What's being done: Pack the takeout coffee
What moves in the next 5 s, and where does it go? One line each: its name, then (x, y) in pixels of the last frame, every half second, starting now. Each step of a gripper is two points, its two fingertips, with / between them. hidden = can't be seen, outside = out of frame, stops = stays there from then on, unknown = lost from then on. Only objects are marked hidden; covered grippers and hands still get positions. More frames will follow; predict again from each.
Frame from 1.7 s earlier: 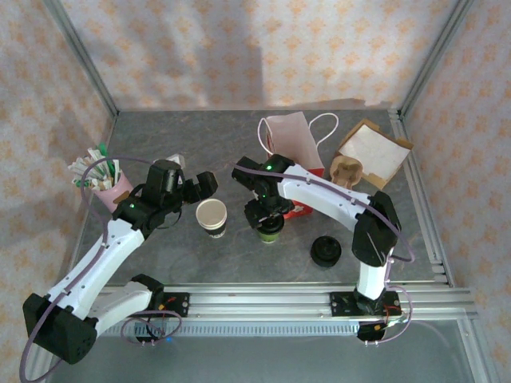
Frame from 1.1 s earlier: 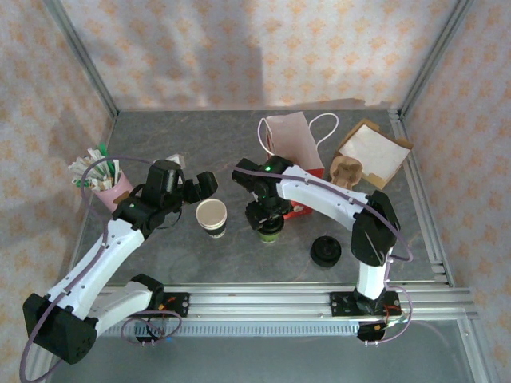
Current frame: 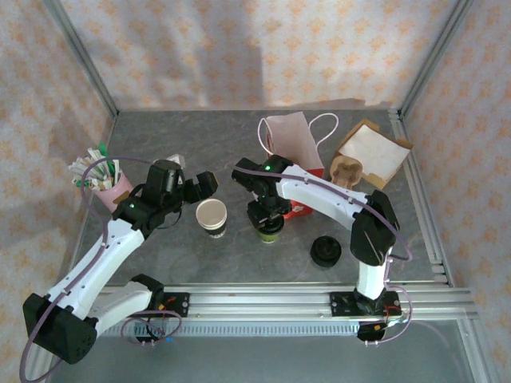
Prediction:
green coffee cup with black lid: (270, 227) (271, 230) (271, 222) (273, 192) (288, 158) (301, 148) (297, 156) (300, 166) (304, 167) (304, 175) (305, 180)
red paper bag with white handles: (294, 165) (294, 165) (294, 165) (294, 165) (294, 165) (294, 165) (294, 165) (293, 166) (293, 169) (297, 175) (300, 179)
robot's left gripper: (186, 190)/(212, 180) (187, 188)/(213, 178) (200, 141)/(224, 130) (228, 107)/(248, 98) (250, 114)/(269, 108) (255, 112)/(273, 107) (265, 117)/(281, 113) (270, 136)/(285, 133) (277, 135)/(291, 133) (281, 144)/(294, 142) (265, 135)/(280, 132)
robot's right gripper: (262, 224)/(278, 215) (264, 225)/(280, 216) (265, 219)/(282, 210) (271, 191)/(291, 184) (293, 156)/(315, 152) (300, 139)/(322, 139) (292, 151)/(312, 150) (294, 162)/(314, 161) (299, 156)/(320, 156) (298, 171)/(317, 171) (298, 179)/(318, 178)

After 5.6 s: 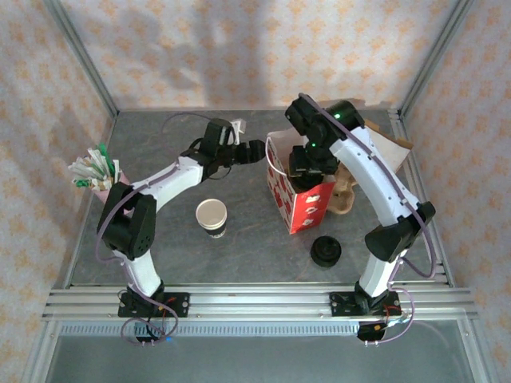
green coffee cup with black lid: (305, 177) (307, 154) (300, 173) (294, 192) (290, 203) (297, 184) (303, 164) (306, 157) (306, 172) (306, 183) (307, 189)
robot's left gripper: (247, 152)/(264, 149) (239, 153)/(257, 151) (228, 152)/(248, 150) (215, 153)/(237, 151) (222, 166)/(243, 163) (220, 161)/(241, 158) (215, 143)/(235, 137) (233, 123)/(252, 116) (248, 127)/(265, 124) (259, 133)/(276, 131) (244, 146)/(262, 143)
robot's right gripper: (299, 173)/(318, 173) (303, 148)/(323, 150) (318, 164)/(338, 166) (293, 202)/(313, 199) (293, 202)/(312, 198) (293, 195)/(313, 191) (306, 148)/(327, 149) (302, 155)/(323, 156) (302, 169)/(322, 170) (299, 179)/(318, 180) (299, 188)/(318, 187)

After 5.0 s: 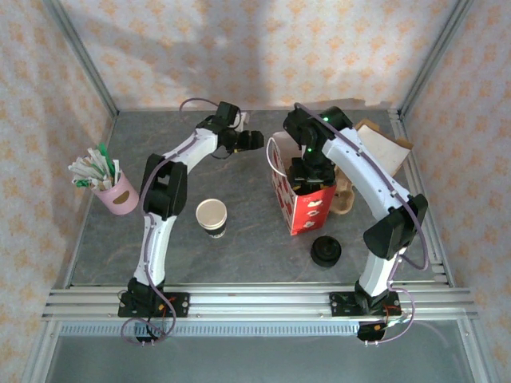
robot's left gripper: (244, 146)/(261, 143) (226, 140)/(245, 136) (233, 156)/(253, 154) (244, 167)/(263, 165) stops
robot's right gripper: (299, 188)/(318, 187) (299, 188)/(318, 187) (300, 188)/(319, 186) (300, 191)/(319, 188) (303, 197)/(321, 194) (304, 200)/(322, 197) (304, 202)/(322, 198) (303, 201)/(321, 198) stops

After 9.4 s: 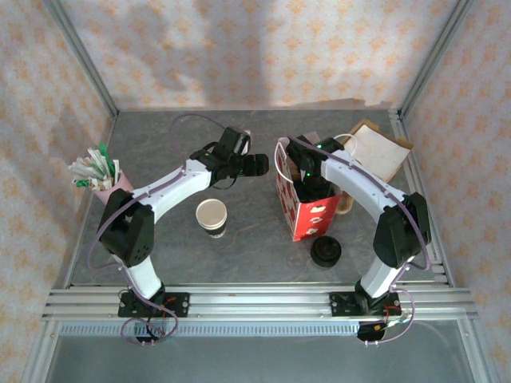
robot's left gripper: (244, 165)/(264, 164) (244, 165)/(264, 164) (244, 165)/(264, 164) (244, 165)/(264, 164) (244, 165)/(264, 164) (244, 162)/(264, 161) (241, 155)/(262, 154) (230, 146)/(255, 145) (212, 149)/(241, 147) (189, 164)/(219, 161) (188, 162)/(220, 158)
robot's right gripper: (301, 207)/(318, 204) (300, 207)/(319, 204) (298, 207)/(320, 204) (296, 205)/(322, 202) (295, 198)/(323, 196) (294, 186)/(326, 186) (297, 177)/(330, 179) (302, 164)/(334, 167) (319, 167)/(349, 169) (346, 182)/(377, 184) (348, 174)/(382, 178)

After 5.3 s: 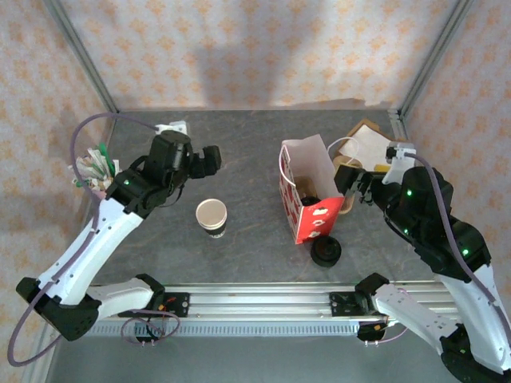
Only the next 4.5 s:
green wrapped straw: (106, 172) hidden hidden hidden (108, 172) (109, 169) (109, 161) (117, 144) (164, 113) (253, 101)
robot's left gripper: (179, 156)/(212, 152) (117, 168)/(147, 155) (99, 153)/(120, 143) (96, 149)/(112, 144) (103, 152)/(111, 150) (105, 152)/(105, 152) (87, 138)/(87, 138) (99, 124)/(99, 123) (145, 96)/(145, 96) (234, 80)/(234, 80)
robot's right gripper: (340, 164)/(373, 166) (335, 153)/(370, 159) (322, 154)/(351, 158) (320, 155)/(348, 158) (319, 156)/(347, 158) (319, 157)/(346, 160) (314, 159)/(343, 161) (315, 156)/(343, 161) (347, 153)/(379, 163) (371, 167)/(405, 184)

